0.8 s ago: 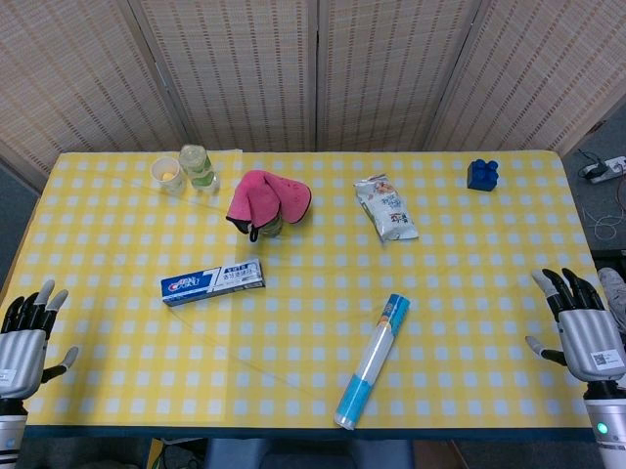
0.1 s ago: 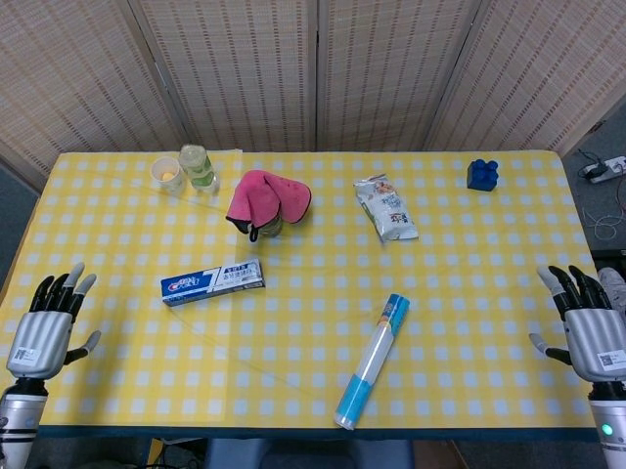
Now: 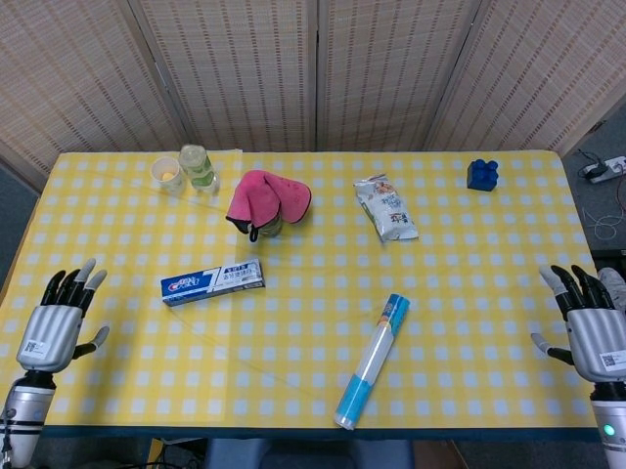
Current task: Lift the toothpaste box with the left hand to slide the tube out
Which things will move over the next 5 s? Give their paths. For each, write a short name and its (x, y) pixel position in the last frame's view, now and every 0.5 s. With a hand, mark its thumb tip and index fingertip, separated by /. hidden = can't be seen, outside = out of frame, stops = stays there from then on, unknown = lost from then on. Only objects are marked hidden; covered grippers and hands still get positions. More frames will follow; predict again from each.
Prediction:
blue and white toothpaste box: (213, 282) (213, 282) (213, 282) (213, 282) (208, 277) (198, 271) (193, 272) (187, 273) (173, 271) (127, 275) (178, 291)
left robot hand: (107, 327)/(105, 272) (155, 311)/(167, 257) (172, 313)/(192, 258) (182, 309)/(199, 262) (178, 305)/(190, 262) (169, 293)/(182, 260) (170, 288)/(183, 260) (172, 288)/(183, 260) (161, 287)/(173, 259) (115, 291)/(125, 264) (156, 304)/(168, 277)
right robot hand: (533, 334)/(541, 266) (536, 333)/(547, 265) (538, 334)/(548, 267) (543, 336)/(556, 270) (545, 338)/(558, 271) (544, 336)/(556, 270) (543, 336)/(555, 270) (545, 337)/(558, 271) (547, 337)/(560, 271) (535, 333)/(544, 267) (535, 335)/(544, 268)

